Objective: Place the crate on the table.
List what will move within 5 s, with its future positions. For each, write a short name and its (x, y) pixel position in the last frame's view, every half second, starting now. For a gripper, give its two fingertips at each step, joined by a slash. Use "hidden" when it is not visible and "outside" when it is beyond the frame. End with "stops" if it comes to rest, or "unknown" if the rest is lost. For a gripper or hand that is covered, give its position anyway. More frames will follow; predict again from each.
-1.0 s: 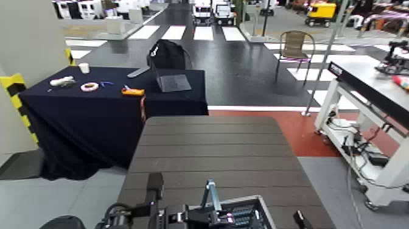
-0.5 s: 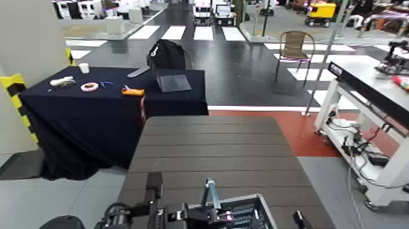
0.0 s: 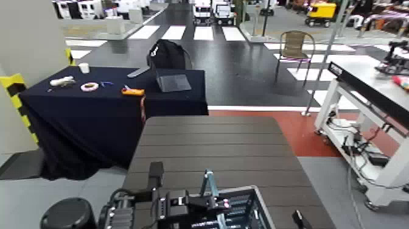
blue plastic crate with handles: (219, 225) (221, 210) (228, 196) (230, 186) (226, 185) (227, 185) (228, 187) (227, 192) (227, 196) stops
robot's left gripper: (229, 204)/(229, 204) (231, 186)/(232, 185) (241, 169)/(241, 168) (244, 156)/(245, 156) (239, 157)/(239, 157) (240, 156)/(240, 155) (239, 159)/(242, 151) (232, 162)/(237, 143) (212, 160)/(225, 148) (182, 135)/(203, 133) (150, 140)/(179, 140)
robot's right gripper: (255, 216)/(296, 215) (255, 216)/(296, 215) (255, 215)/(296, 214) (253, 214)/(294, 213) (250, 214)/(291, 212) (248, 212)/(289, 210) (247, 212)/(288, 210) (247, 213)/(288, 210) (249, 214)/(290, 212) (254, 215)/(295, 214) (257, 216)/(299, 216)

